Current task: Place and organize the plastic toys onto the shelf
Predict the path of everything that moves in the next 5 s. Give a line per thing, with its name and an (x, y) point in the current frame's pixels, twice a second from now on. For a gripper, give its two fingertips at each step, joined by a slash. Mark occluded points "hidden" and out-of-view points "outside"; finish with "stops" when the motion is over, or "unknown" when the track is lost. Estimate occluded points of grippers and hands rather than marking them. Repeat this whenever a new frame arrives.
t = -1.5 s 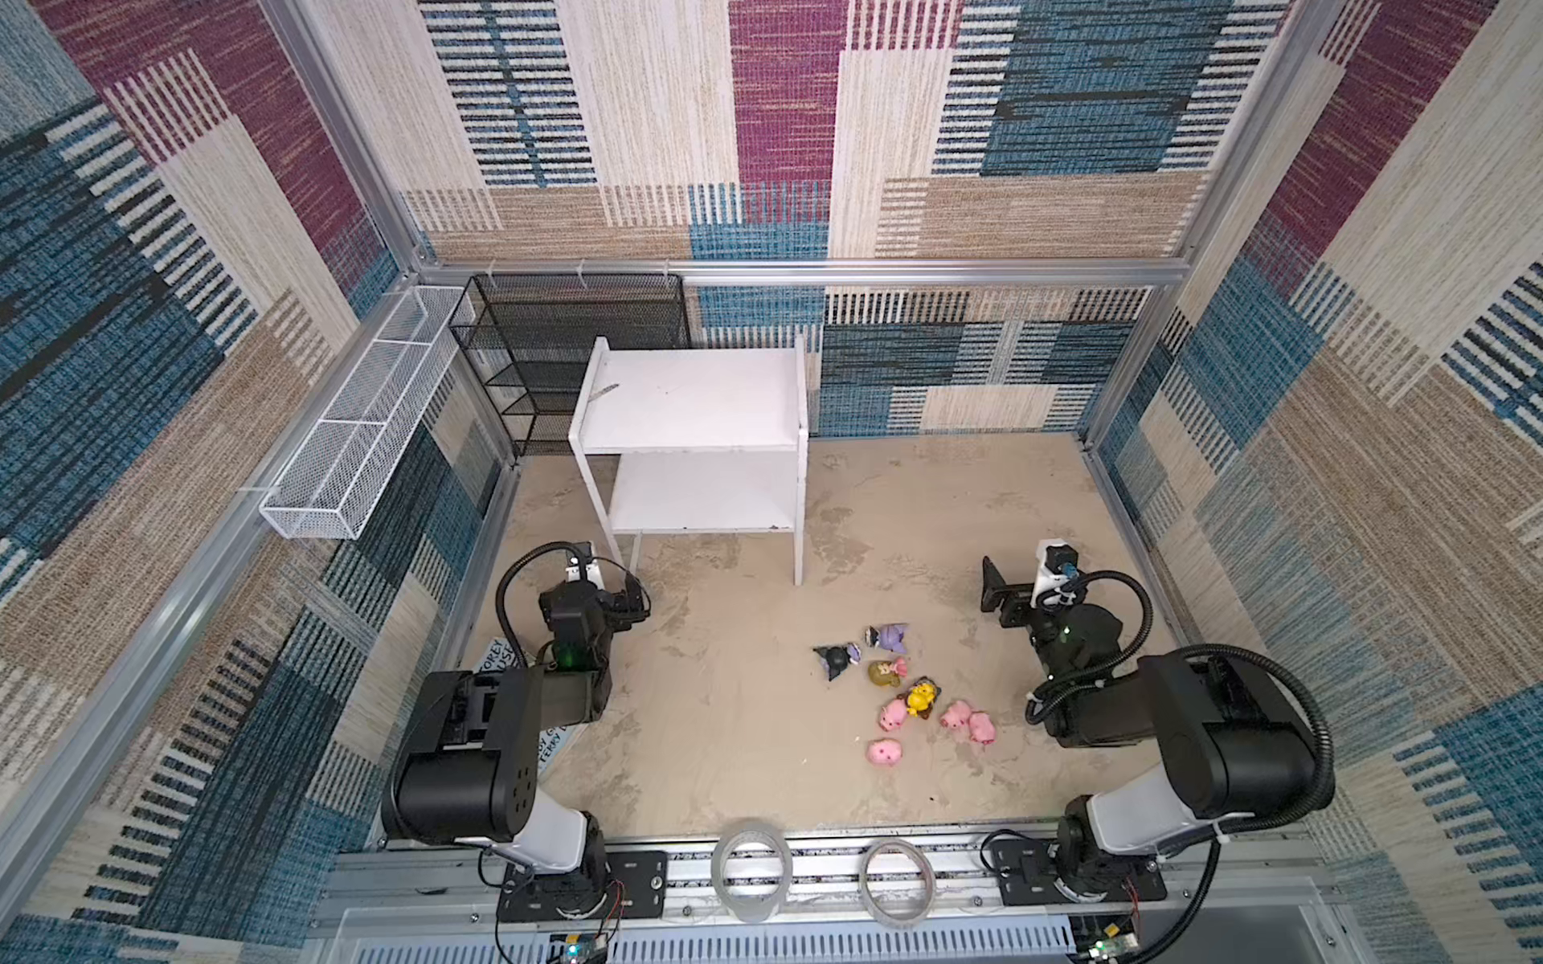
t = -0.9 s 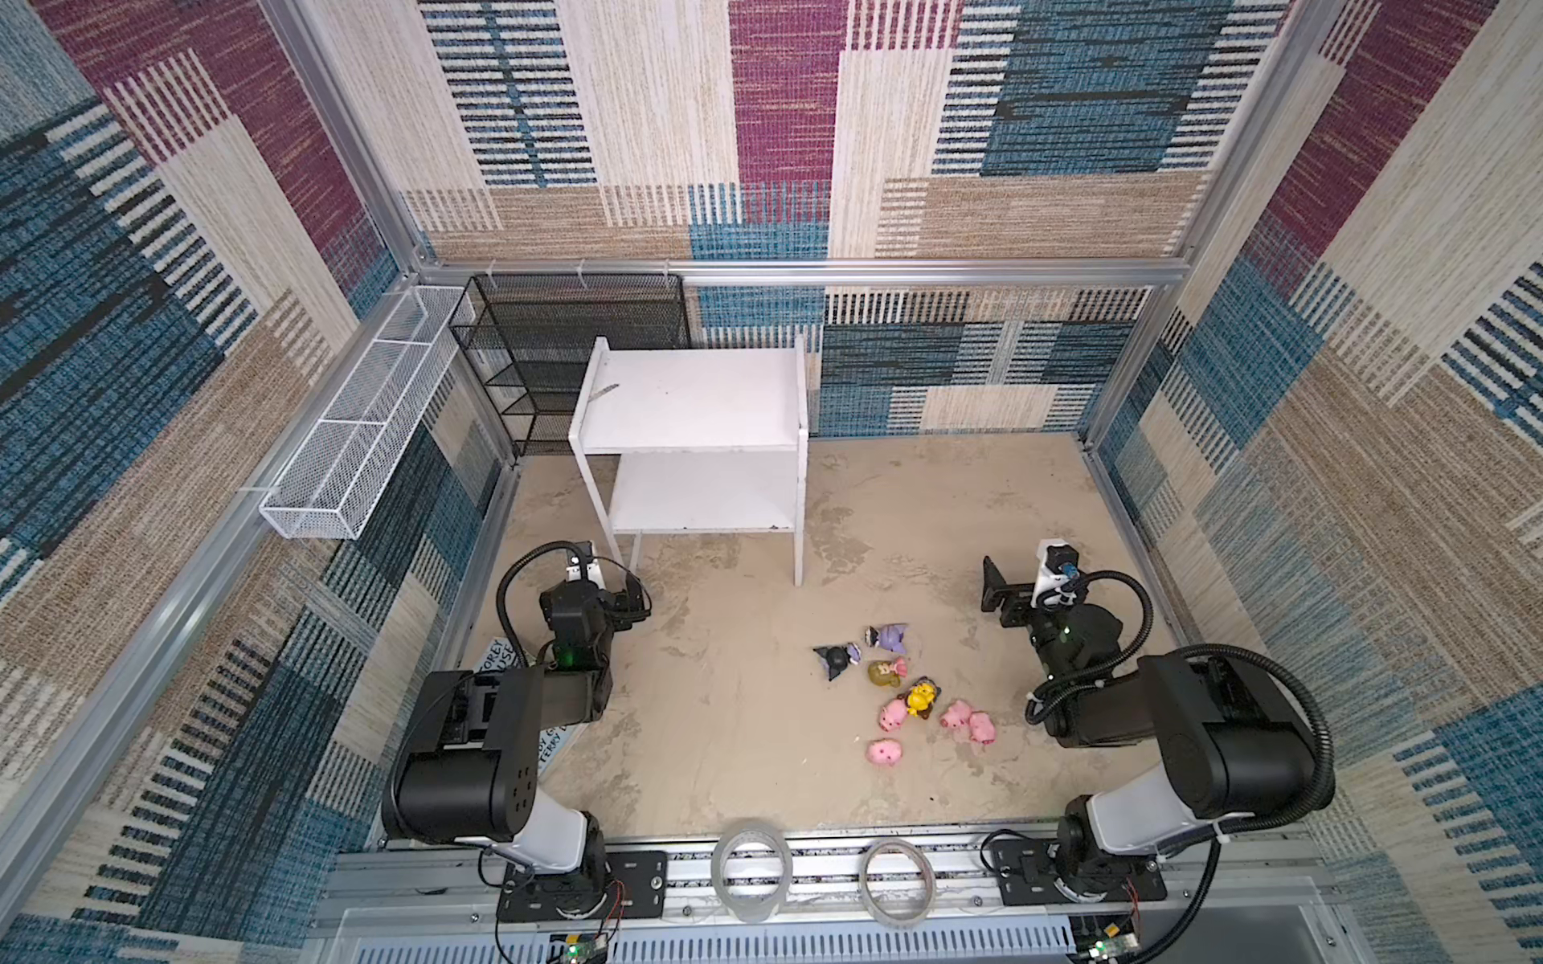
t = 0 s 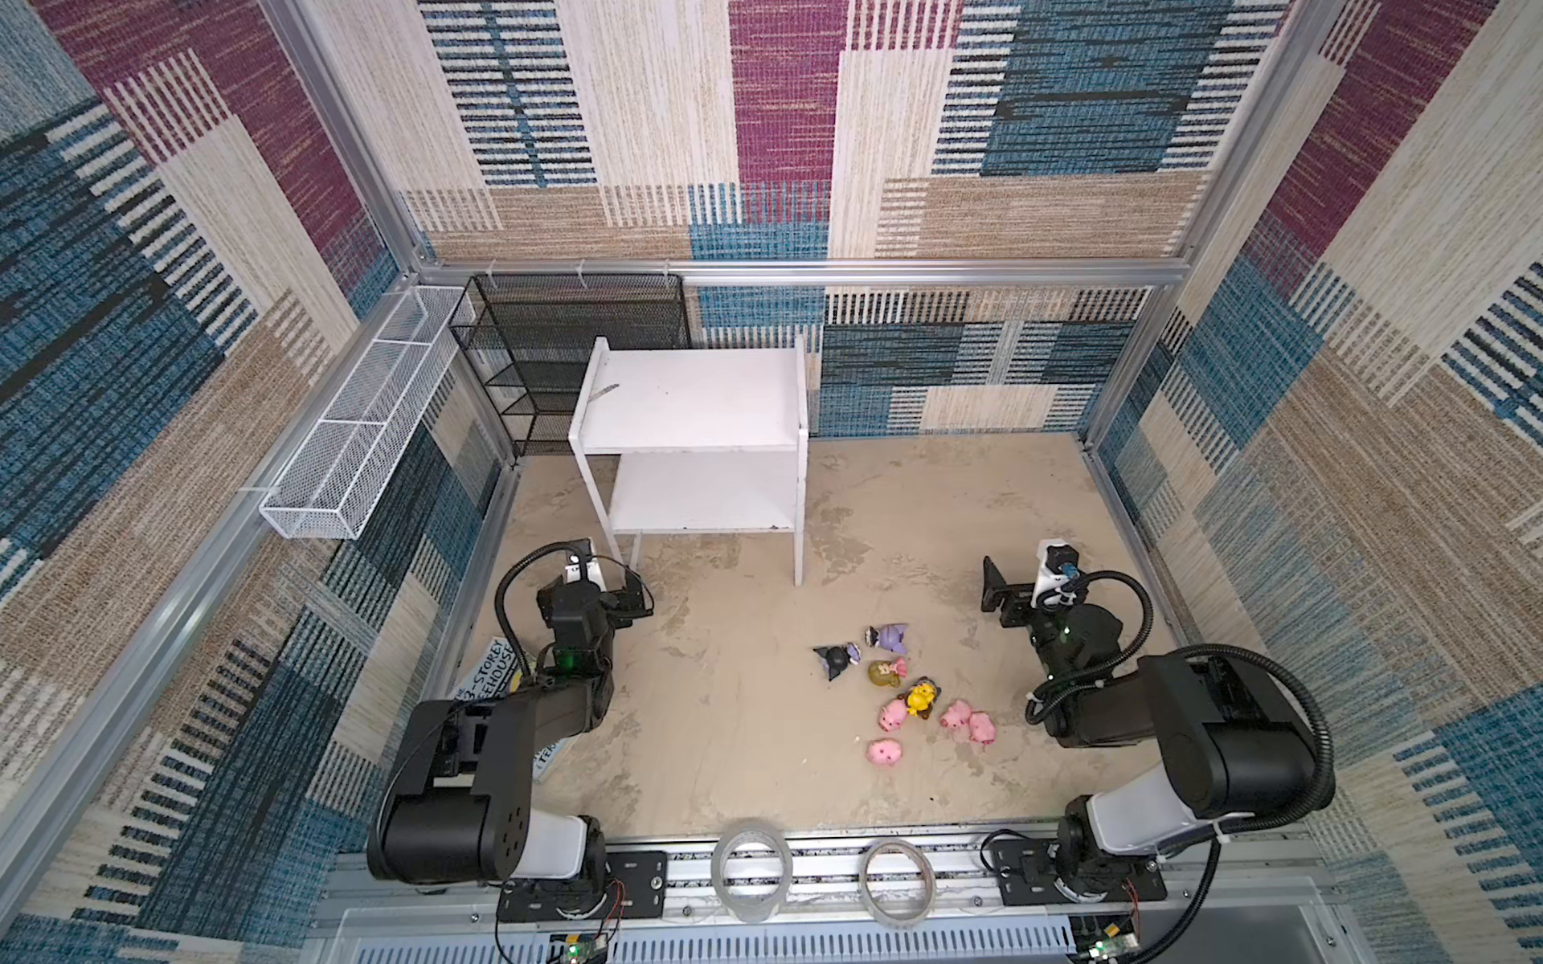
robot's left gripper: (564, 579)/(626, 570) (538, 599)/(604, 567) (558, 651)/(628, 622) (631, 670)/(697, 657) (682, 655)/(743, 652) (702, 651)/(762, 651) stops
robot's right gripper: (988, 559)/(1049, 555) (988, 559)/(1049, 556) (985, 529)/(1045, 524) (913, 562)/(967, 562) (892, 652)/(946, 653) (894, 684)/(949, 690) (891, 693)/(936, 699) (898, 694)/(933, 697) (917, 666)/(944, 667) (935, 665)/(975, 671) (945, 695)/(977, 704)

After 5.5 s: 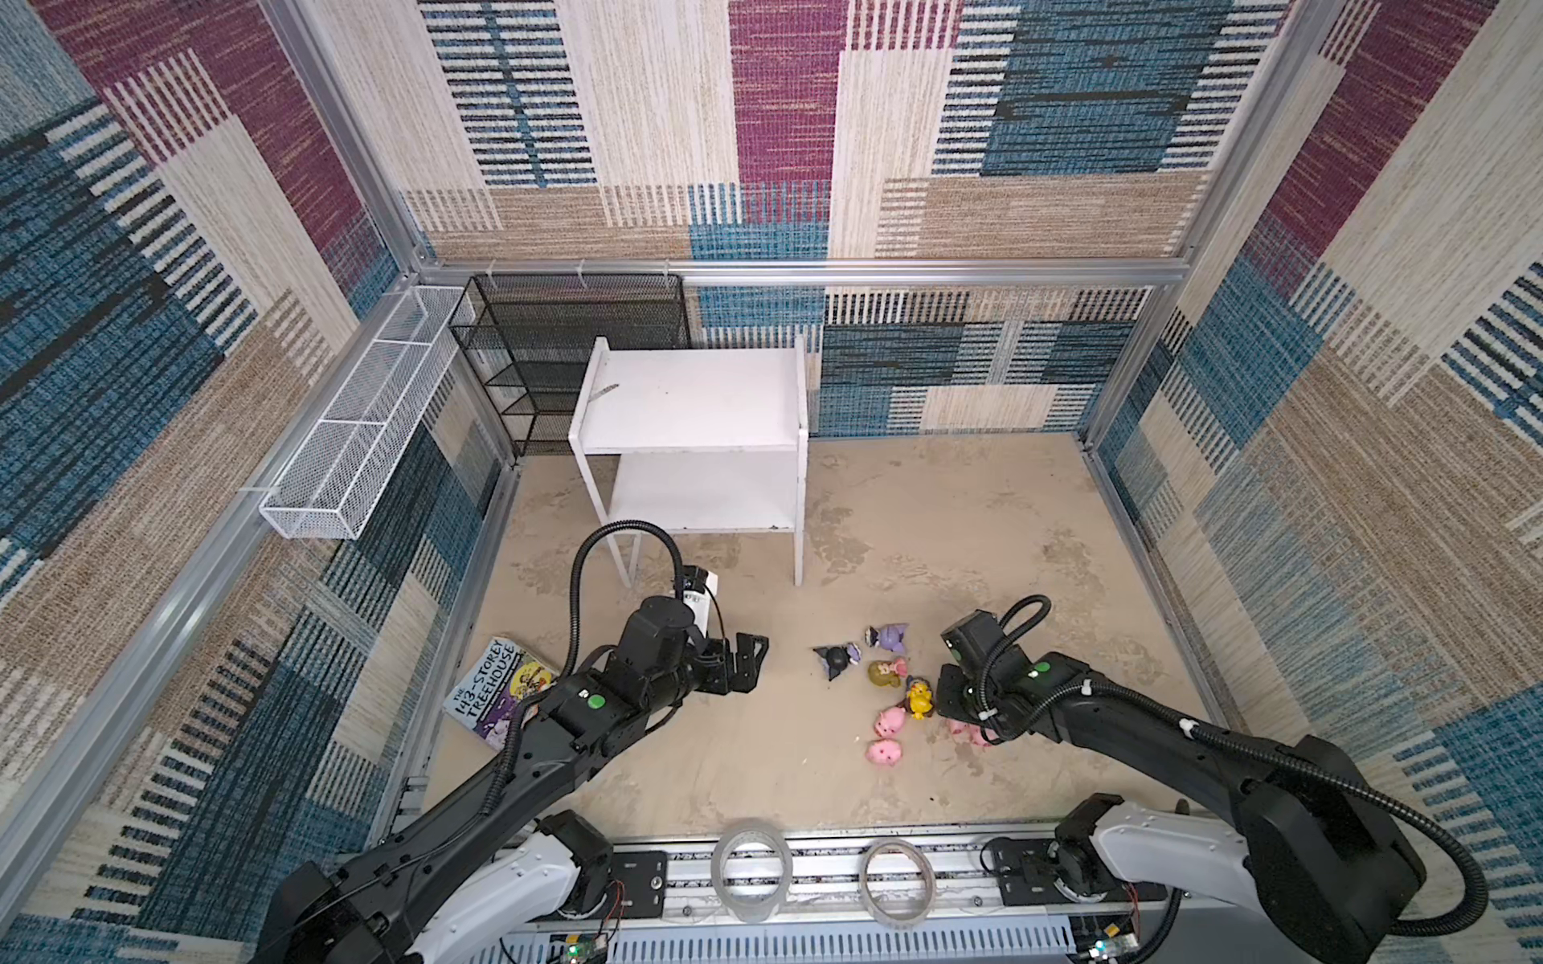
pink toy pig: (957, 718) (954, 696) hidden hidden hidden hidden hidden hidden (982, 644) (974, 648) (953, 654)
robot's left gripper: (707, 636)/(766, 643) (716, 633)/(775, 639) (714, 622)/(773, 629) (709, 622)/(770, 629) (711, 624)/(770, 632) (710, 625)/(770, 632) (710, 625)/(770, 633) (714, 630)/(773, 638) (734, 631)/(790, 644) (782, 641)/(833, 668) (787, 639)/(837, 667)
robot's right gripper: (939, 696)/(963, 702) (944, 694)/(956, 697) (995, 616)/(1008, 619) (954, 601)/(991, 606) (968, 600)/(1010, 610) (980, 608)/(994, 611) (977, 619)/(989, 622) (980, 610)/(993, 615) (1010, 622)/(1020, 626) (980, 642)/(987, 645) (953, 642)/(962, 645)

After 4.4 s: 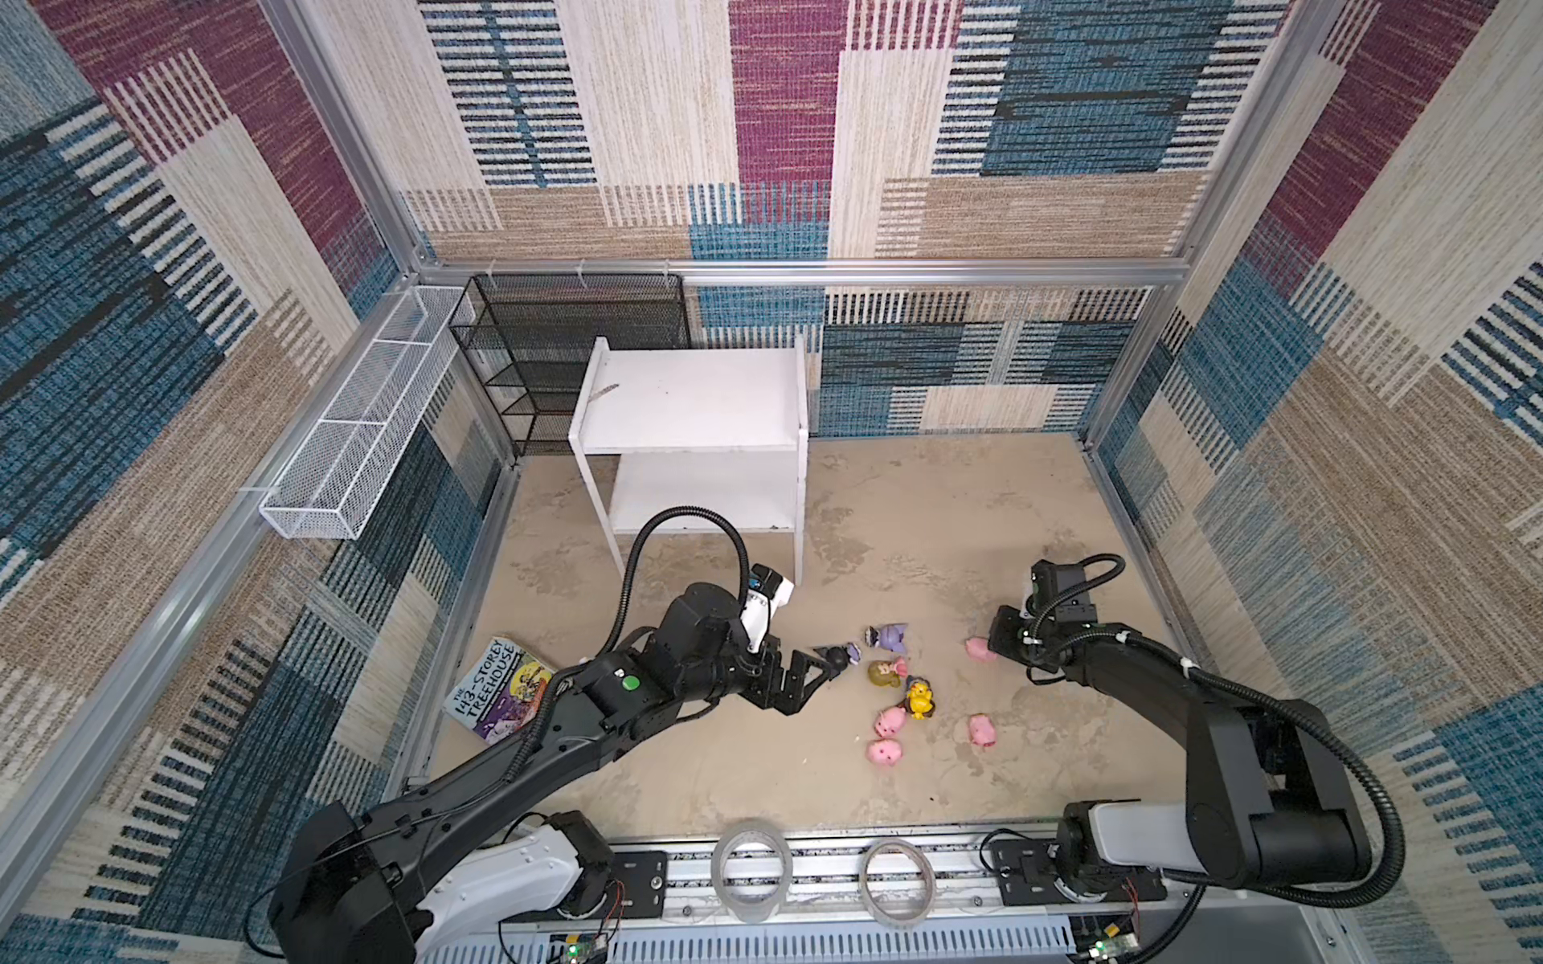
pink toy pig: (979, 646) (959, 652) (939, 659) (919, 665) (917, 665) (912, 665) (909, 665) hidden hidden hidden (767, 689)
robot's left gripper: (777, 643)/(828, 669) (787, 638)/(838, 666) (784, 638)/(834, 667) (787, 668)/(838, 701) (807, 667)/(858, 701) (799, 654)/(852, 690) (784, 649)/(838, 687) (722, 640)/(785, 672) (657, 656)/(727, 673) (661, 667)/(730, 683) (706, 712)/(761, 724)
robot's right gripper: (993, 634)/(999, 637) (951, 652)/(958, 654) (956, 655)/(962, 656) (929, 697)/(934, 698) (926, 659)/(939, 662) (915, 656)/(937, 658) (911, 658)/(924, 658) (876, 654)/(887, 652) (792, 686)/(805, 687) (753, 673)/(781, 677) (794, 637)/(843, 639)

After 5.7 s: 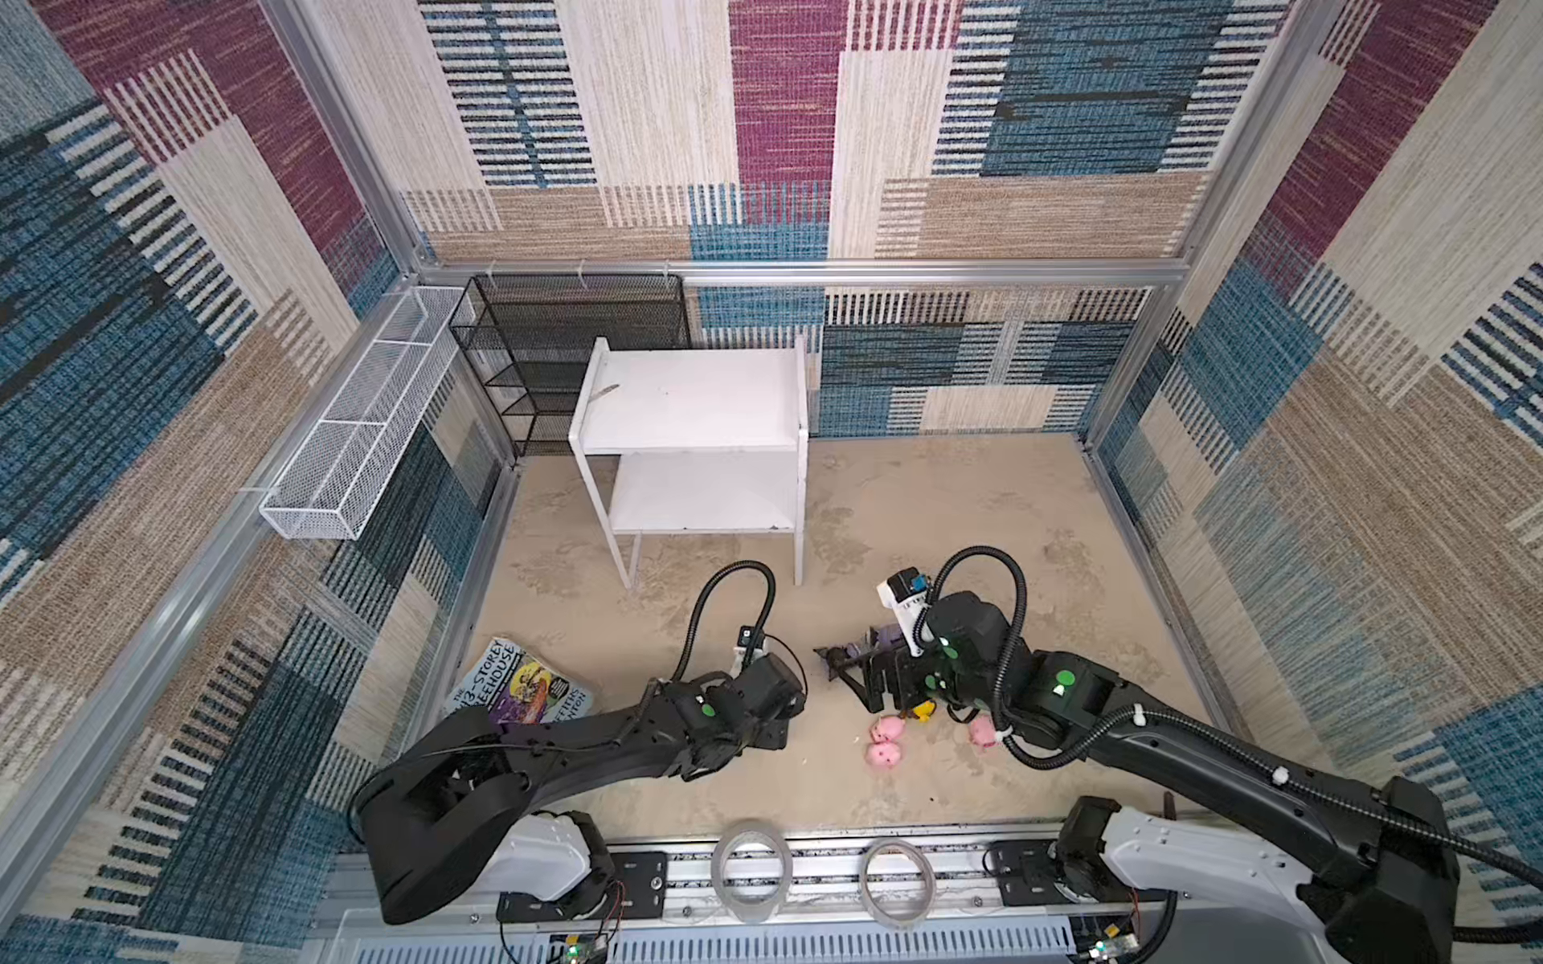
robot's left gripper: (737, 705)/(781, 711) (739, 698)/(777, 702) (741, 692)/(772, 695) (745, 689)/(768, 691) (745, 691)/(763, 693) (734, 679)/(752, 681) (699, 613)/(717, 615) (681, 553)/(699, 555) (669, 530)/(686, 530) (662, 522)/(678, 520) (657, 517)/(674, 515)

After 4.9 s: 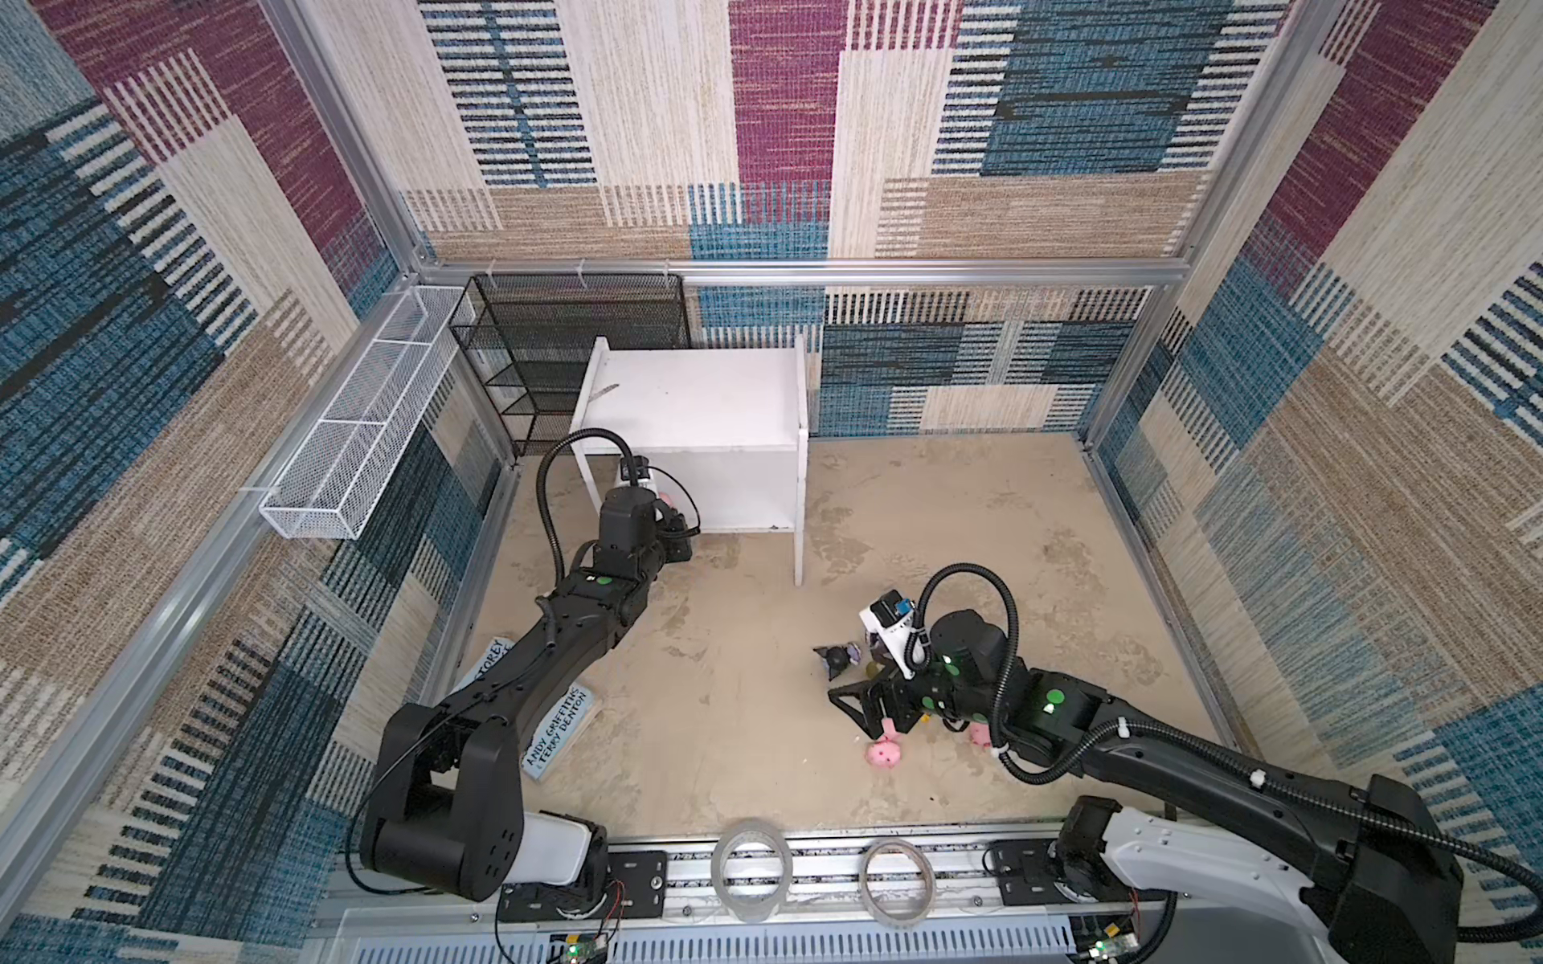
pink toy pig: (885, 754) (885, 754) (885, 754) (885, 754) (885, 754) (885, 754) hidden hidden (829, 764) stops
robot's left gripper: (658, 515)/(675, 514) (654, 512)/(673, 510) (641, 513)/(680, 508) (606, 524)/(664, 515) (622, 569)/(680, 563) (708, 653)/(758, 657) stops
robot's right gripper: (830, 697)/(871, 658) (830, 699)/(871, 661) (828, 697)/(869, 660) (818, 683)/(861, 646) (815, 672)/(860, 640) (861, 721)/(909, 710) (865, 768)/(910, 757) (774, 751)/(813, 726) (831, 768)/(850, 756) (833, 772)/(845, 765) (824, 809)/(835, 800)

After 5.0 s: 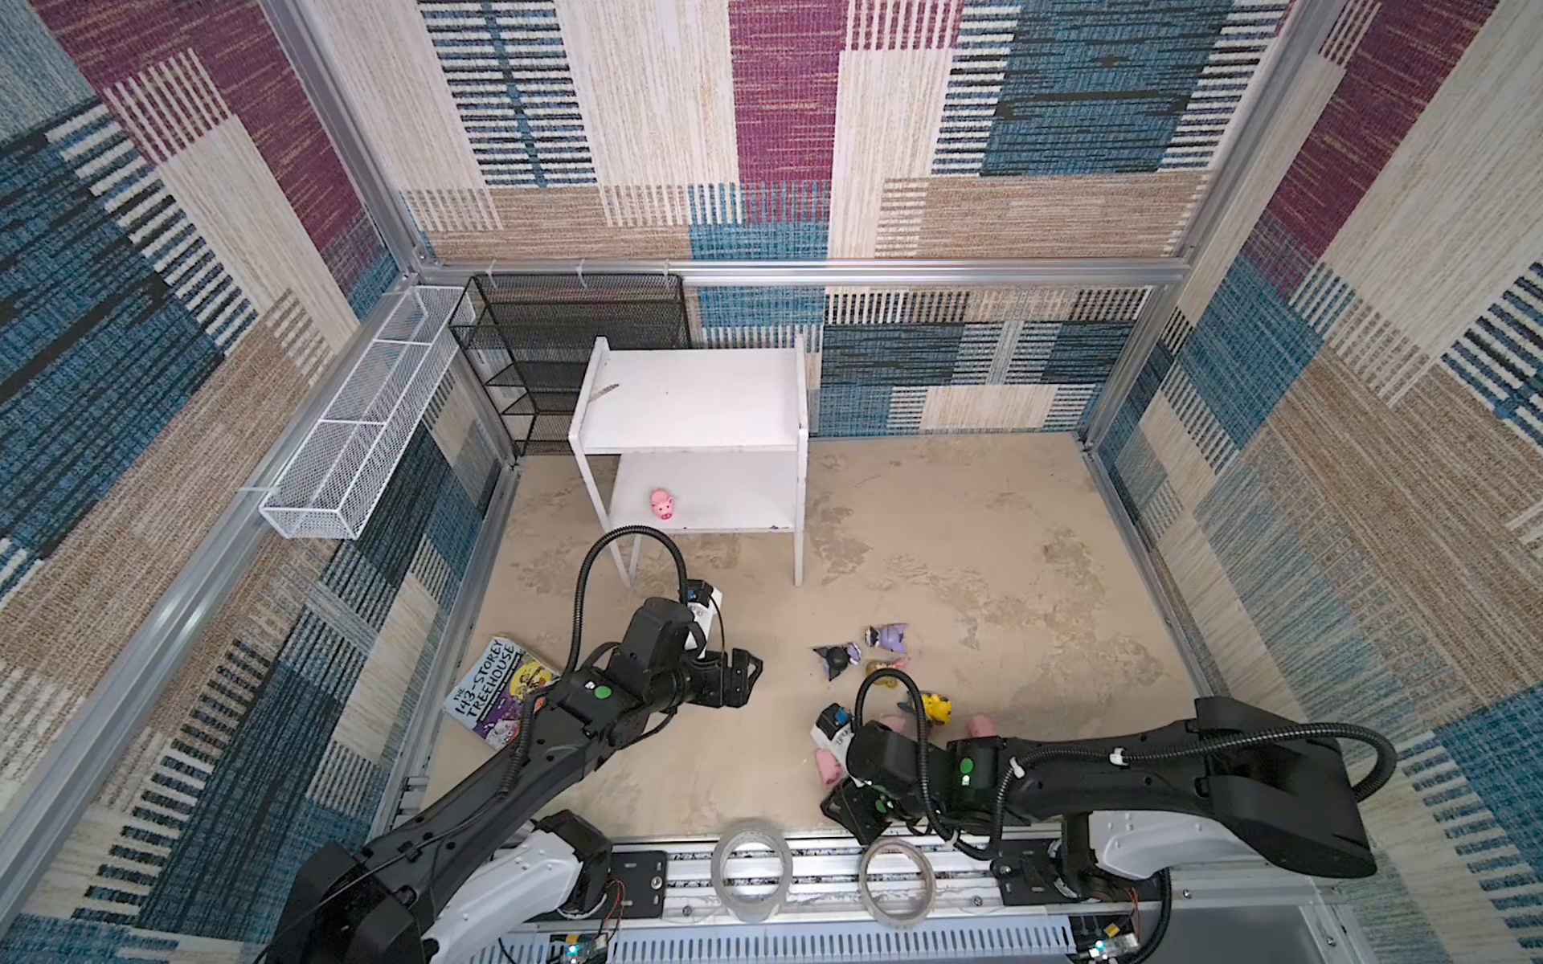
pink toy pig: (829, 764) (829, 764) (832, 769) hidden (813, 774) (810, 771) (791, 762) hidden hidden (793, 771) hidden
robot's left gripper: (709, 659)/(761, 667) (752, 704)/(791, 718) (826, 754)/(834, 759) (819, 759)/(825, 763) (787, 759)/(804, 769) (750, 736)/(798, 758) (721, 750)/(770, 769) (758, 757)/(798, 785) (776, 761)/(799, 780) (781, 761)/(795, 772) (780, 673)/(794, 680)
robot's right gripper: (824, 809)/(835, 800) (842, 782)/(866, 769) (891, 757)/(918, 753) (897, 757)/(923, 753) (869, 769)/(894, 759) (839, 788)/(849, 782) (797, 794)/(804, 788) (849, 770)/(860, 763) (860, 760)/(871, 753) (855, 745)/(867, 737) (841, 711)/(878, 681)

